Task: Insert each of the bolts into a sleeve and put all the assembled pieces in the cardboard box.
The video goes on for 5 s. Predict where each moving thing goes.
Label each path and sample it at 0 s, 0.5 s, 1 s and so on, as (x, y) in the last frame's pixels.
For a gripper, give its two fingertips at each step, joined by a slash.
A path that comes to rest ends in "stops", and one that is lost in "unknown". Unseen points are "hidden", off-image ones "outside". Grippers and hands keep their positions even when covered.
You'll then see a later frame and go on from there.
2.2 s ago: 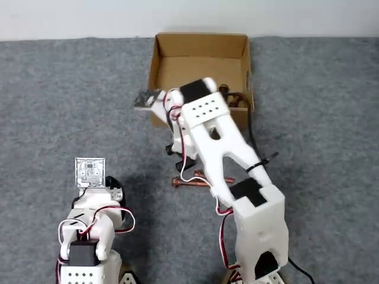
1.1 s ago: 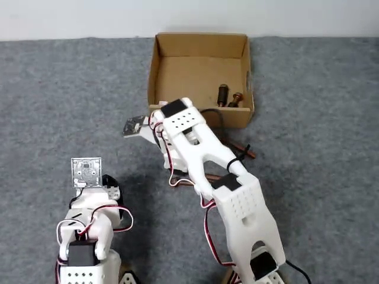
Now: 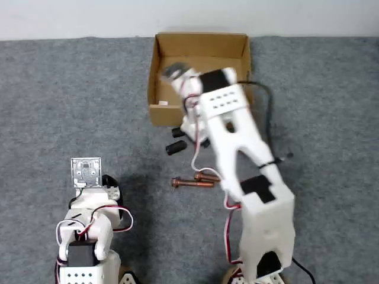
black sleeve: (207, 143) hidden hidden hidden (306, 197) (309, 199) (313, 200) stops
copper bolt: hidden (238, 146) (238, 146) (238, 146) (238, 146) hidden hidden (237, 148) (238, 155) (233, 156) (232, 156)
left gripper: (105, 175)/(109, 176) (123, 163)/(127, 164) (123, 159)/(129, 160) (159, 150)/(165, 152) (190, 142)/(199, 145) (205, 143)/(217, 146) (220, 145)/(236, 147) (218, 144)/(234, 144) (221, 147)/(231, 146) (200, 132)/(206, 133) (210, 133)/(221, 134)
right gripper: (203, 142)/(212, 140) (265, 152)/(275, 153) (294, 173)/(304, 176) (297, 187)/(308, 190) (300, 198)/(312, 201) (303, 199)/(315, 203) (306, 200)/(319, 204) stops

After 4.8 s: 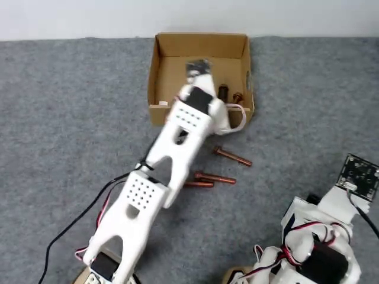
black sleeve: (313, 200) (313, 200) (313, 200) (313, 200) (313, 200) (313, 200) (313, 200) (313, 200) (311, 199) (291, 193) (251, 191)
copper bolt: (232, 156) (232, 156) (232, 156) (233, 155) (233, 153) (231, 155) (221, 163) (215, 157) (220, 131) hidden (202, 160)
left gripper: (206, 128)/(216, 130) (215, 141)/(230, 142) (220, 151)/(237, 151) (219, 152)/(235, 152) (218, 150)/(231, 148) (217, 151)/(228, 149) (212, 155)/(220, 153) (210, 147)/(218, 146) (218, 126)/(227, 126) (218, 148)/(229, 149) (193, 150)/(206, 151)
right gripper: (307, 201)/(319, 204) (307, 201)/(319, 204) (307, 201)/(319, 204) (307, 201)/(319, 204) (307, 201)/(319, 204) (307, 201)/(319, 204) (307, 201)/(319, 204) (307, 201)/(319, 204) (304, 200)/(317, 203) (282, 194)/(298, 195) (242, 193)/(259, 192)

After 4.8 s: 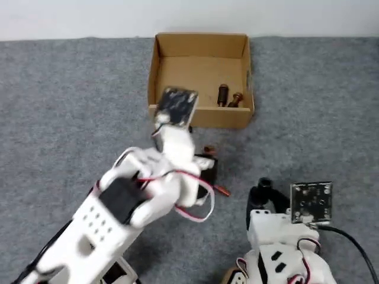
black sleeve: (265, 188) (231, 196) (204, 194) (201, 194) (199, 194) (206, 191) (225, 177) (221, 132) (216, 99) hidden hidden
copper bolt: (210, 164) (189, 154) (183, 152) (188, 167) (194, 182) (205, 186) (225, 172) (221, 128) (215, 95) (212, 91) hidden
left gripper: (204, 156)/(215, 156) (176, 141)/(192, 144) (169, 141)/(186, 144) (176, 157)/(193, 162) (183, 174)/(201, 180) (173, 176)/(192, 188) (135, 165)/(144, 168) (132, 169)/(137, 170) (133, 173)/(137, 174) (126, 171)/(131, 173) (122, 169)/(127, 171)
right gripper: (255, 189)/(272, 191) (223, 199)/(239, 195) (196, 198)/(211, 191) (194, 198)/(209, 189) (193, 198)/(206, 187) (199, 193)/(214, 183) (217, 177)/(233, 173) (212, 133)/(229, 130) (206, 101)/(222, 98) stops

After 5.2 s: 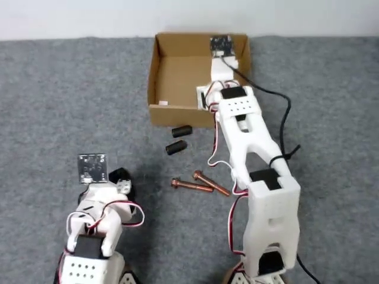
black sleeve: (176, 147) (176, 147) (176, 147) (176, 147) hidden hidden hidden hidden (193, 153) (209, 152) (211, 155)
left gripper: (121, 168)/(126, 170) (113, 164)/(118, 166) stops
right gripper: (205, 99)/(221, 98) (190, 116)/(204, 113) (183, 138)/(196, 130) (181, 149)/(191, 135) (178, 153)/(184, 138) (176, 155)/(179, 141) (174, 158)/(178, 146) (176, 160)/(183, 151) (188, 154)/(198, 149) (203, 152)/(214, 149) (205, 154)/(215, 151)

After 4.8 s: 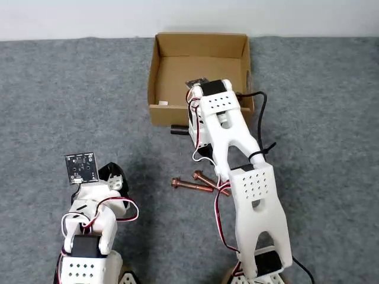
black sleeve: (210, 155) (212, 151) (217, 140) (234, 150) hidden hidden hidden hidden hidden hidden hidden
left gripper: (111, 163)/(116, 165) (112, 163)/(116, 165) (114, 161)/(119, 163) (127, 156)/(133, 157) (155, 162)/(163, 164) (184, 169)/(193, 170) (184, 170)/(197, 171) (185, 171)/(200, 172) (195, 177)/(210, 177) (201, 174)/(216, 173) (205, 169)/(224, 170)
right gripper: (204, 154)/(214, 151) (206, 151)/(216, 148) (211, 140)/(222, 137) (232, 153)/(244, 151) (258, 172)/(269, 172) (283, 190)/(294, 193) stops

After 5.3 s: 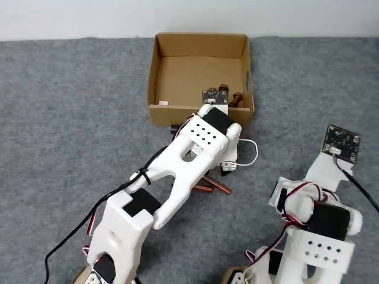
black sleeve: hidden hidden hidden hidden hidden (261, 194) (233, 186) (202, 179) (191, 177) stops
copper bolt: (214, 181) (216, 180) (215, 179) (214, 173) (214, 166) (209, 154) (200, 143) (184, 148) (179, 155) (184, 162) (189, 172)
copper bolt: (192, 185) (192, 185) (192, 185) (187, 186) (183, 187) (180, 188) (180, 188) (180, 188) hidden hidden hidden
left gripper: (205, 173)/(223, 175) (205, 178)/(221, 180) (206, 174)/(216, 175) (207, 165)/(217, 165) (208, 156)/(218, 156) (203, 143)/(215, 143) (189, 134)/(204, 136) (170, 138)/(187, 140) (166, 145)/(182, 147) (174, 153)/(189, 155) (182, 156)/(207, 166)
right gripper: (284, 189)/(296, 192) (284, 189)/(296, 192) (284, 189)/(296, 192) (273, 190)/(287, 193) (262, 191)/(278, 194) (252, 192)/(270, 193) (224, 186)/(241, 184) (193, 179)/(210, 172) (183, 177)/(199, 167) (183, 177)/(199, 165) (181, 176)/(198, 164)

